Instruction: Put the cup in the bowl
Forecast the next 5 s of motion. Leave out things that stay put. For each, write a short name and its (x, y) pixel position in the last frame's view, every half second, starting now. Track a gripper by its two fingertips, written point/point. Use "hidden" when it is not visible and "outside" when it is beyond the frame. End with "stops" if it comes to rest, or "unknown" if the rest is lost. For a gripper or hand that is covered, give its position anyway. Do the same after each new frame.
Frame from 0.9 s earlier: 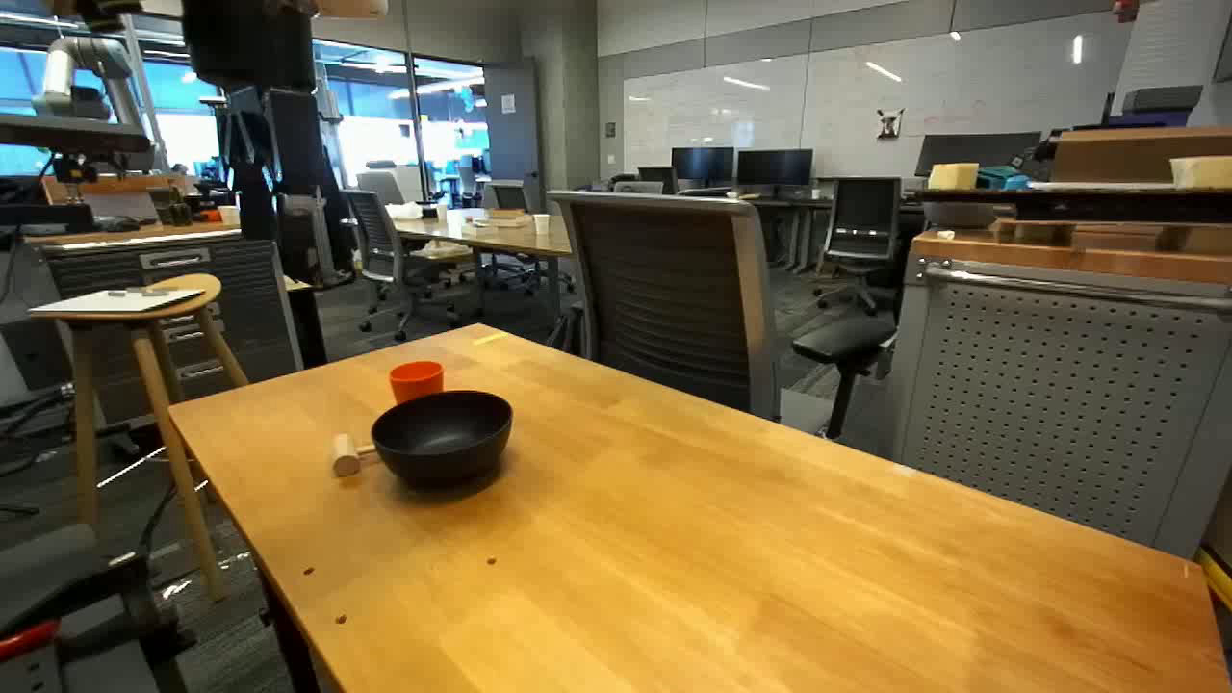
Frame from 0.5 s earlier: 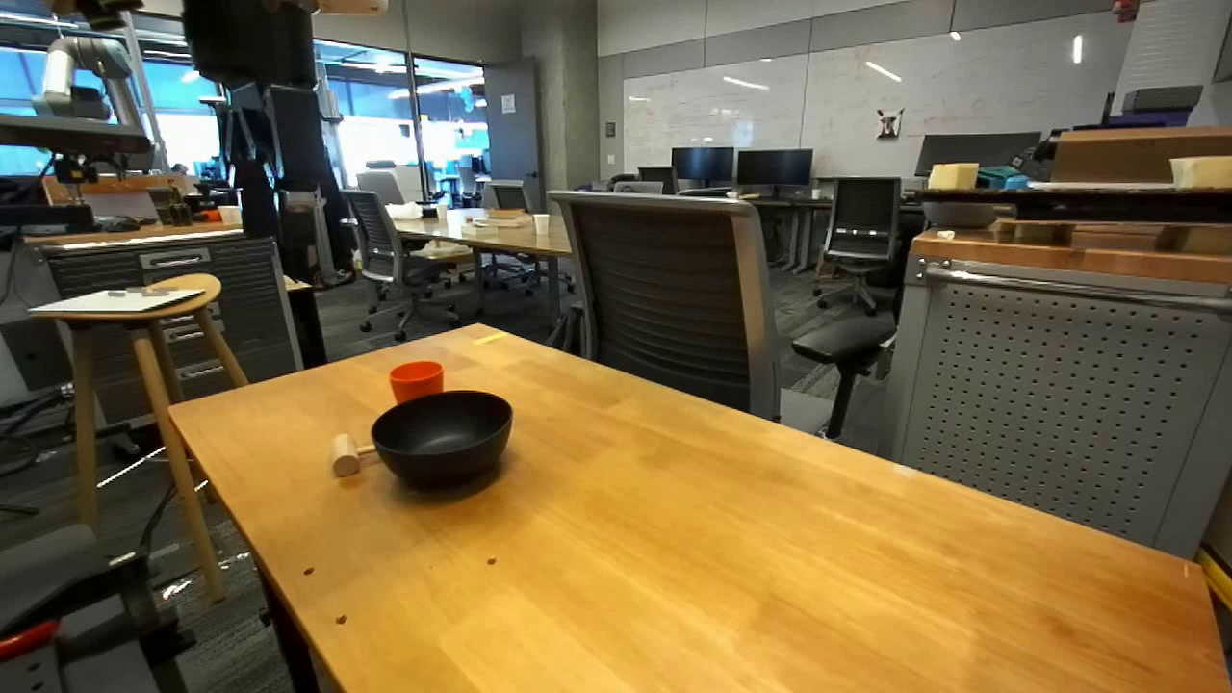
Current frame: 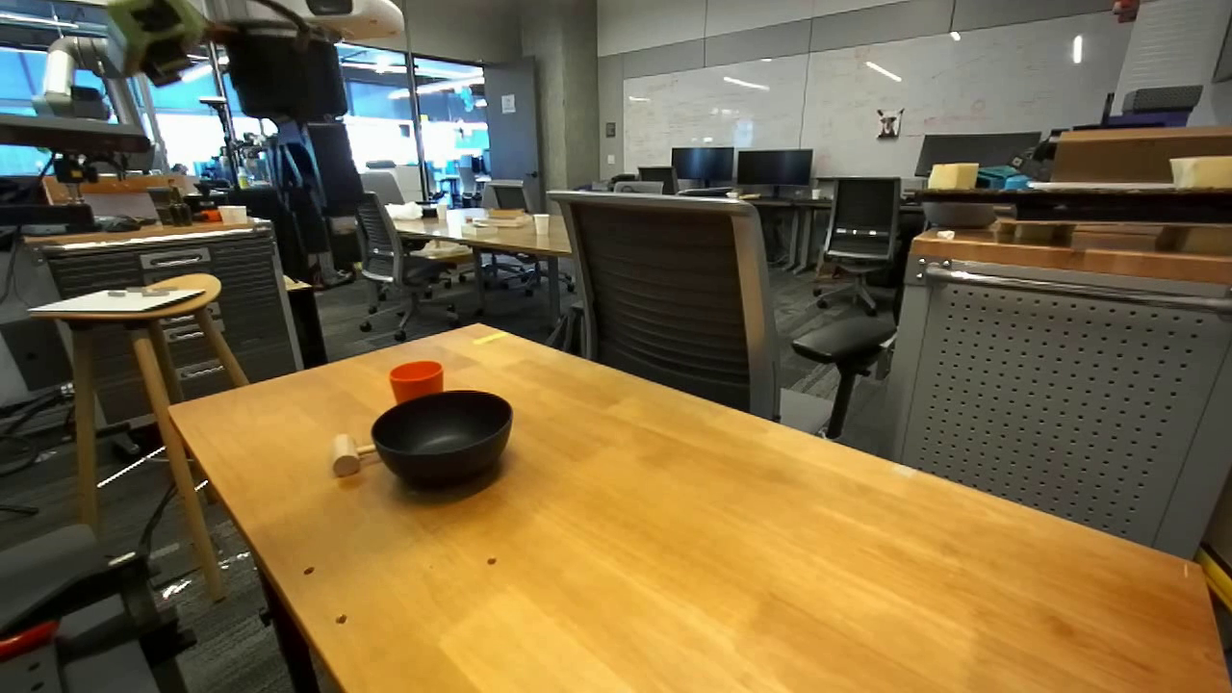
orange cup: (418, 391) (418, 391) (418, 391) (418, 391) (421, 393) (446, 394) (472, 395) (473, 373) (437, 449) (445, 455) (453, 483)
black bowl: (443, 437) (443, 437) (443, 437) (443, 437) (444, 442) (457, 470) (470, 497) stops
gripper: (350, 262)/(320, 255) (399, 332)/(373, 318) (437, 377)/(409, 369) (435, 390)/(419, 386) (435, 390)/(432, 390) (460, 391)/(459, 391) (478, 383)/(477, 382) (473, 358)/(474, 357) (429, 442)/(430, 440) (440, 454)/(441, 452) (451, 441)/(451, 422)

